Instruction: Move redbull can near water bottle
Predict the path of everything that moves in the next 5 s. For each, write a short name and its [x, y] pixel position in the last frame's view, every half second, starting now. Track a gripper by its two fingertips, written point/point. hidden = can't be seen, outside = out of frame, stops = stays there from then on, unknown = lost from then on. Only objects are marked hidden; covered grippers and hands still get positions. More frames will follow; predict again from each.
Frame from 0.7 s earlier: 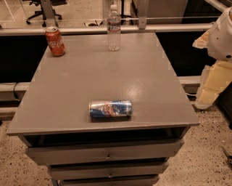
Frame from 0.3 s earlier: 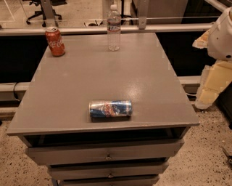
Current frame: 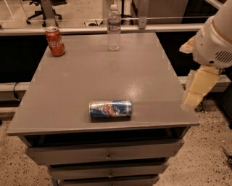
blue and silver Red Bull can: [111, 109] [111, 109] [111, 109] [111, 109] [111, 105] [125, 86] [132, 74] [135, 65] [138, 55] [141, 49] [141, 47]
robot gripper: [186, 109]/[181, 49] [154, 116]/[152, 61] [128, 124]/[130, 73] [111, 128]/[115, 85] [109, 115]/[112, 97] [124, 96]/[126, 78] [130, 84]/[133, 67] [133, 74]/[136, 58] [137, 62]/[140, 48] [139, 57]/[142, 43] [140, 54]/[143, 41]

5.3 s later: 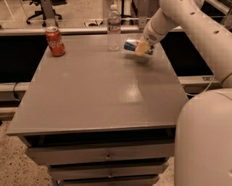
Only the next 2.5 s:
blue and silver Red Bull can: [140, 46] [136, 46] [138, 48] [139, 51] [137, 55] [138, 53]
robot gripper: [137, 54]/[141, 41] [134, 53]/[138, 40] [132, 57]/[139, 38] [130, 61]/[141, 34] [130, 61]/[140, 32] [134, 59]/[145, 25]

